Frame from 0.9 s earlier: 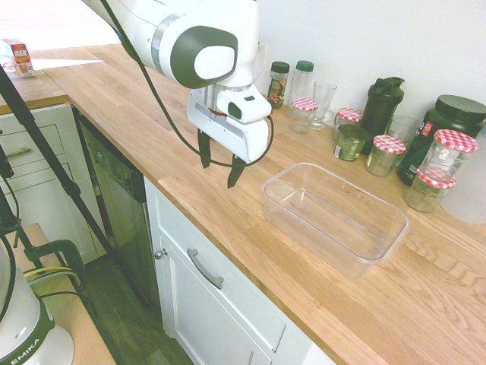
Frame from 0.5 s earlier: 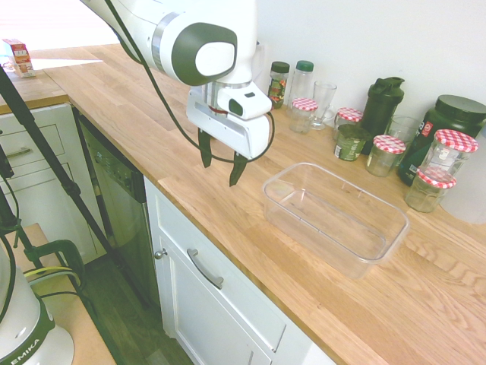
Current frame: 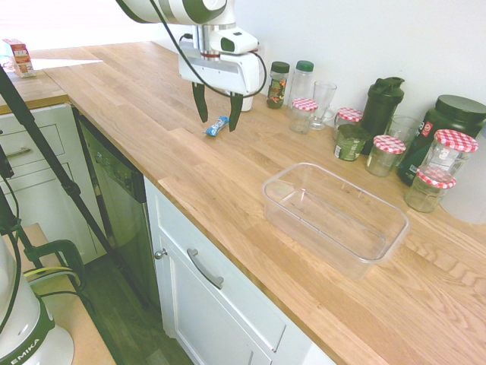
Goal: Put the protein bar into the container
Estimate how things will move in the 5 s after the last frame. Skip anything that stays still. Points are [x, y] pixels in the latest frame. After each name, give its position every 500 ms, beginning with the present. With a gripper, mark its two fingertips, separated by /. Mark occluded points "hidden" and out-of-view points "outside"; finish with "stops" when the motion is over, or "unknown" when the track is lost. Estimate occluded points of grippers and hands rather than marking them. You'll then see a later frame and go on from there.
blue protein bar: [217, 126] [217, 126] [217, 126] [217, 126] [217, 126] [217, 126] [217, 126] [218, 124] [227, 113] [255, 100] [297, 138]
gripper: [234, 130]/[208, 121] [229, 109]/[204, 104] [228, 113]/[203, 108] [230, 119]/[206, 114] [230, 128]/[207, 124] [231, 129]/[208, 124] [225, 127]/[210, 124] [223, 127]/[216, 125] [227, 111]/[224, 111] [261, 101]/[258, 100] [309, 148]/[305, 146]

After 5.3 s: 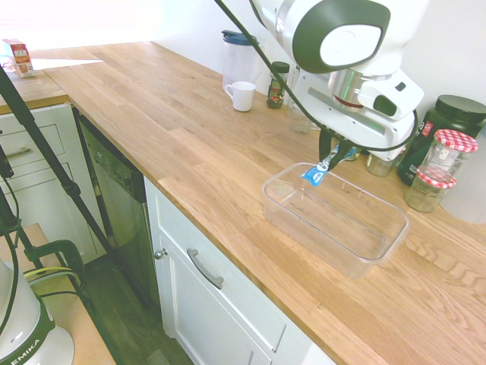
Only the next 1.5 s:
blue protein bar: [326, 163] [334, 186] [330, 201] [327, 211]
gripper: [334, 169]/[330, 166] [337, 188]/[334, 185] [335, 203]/[331, 200] [330, 214]/[327, 212]

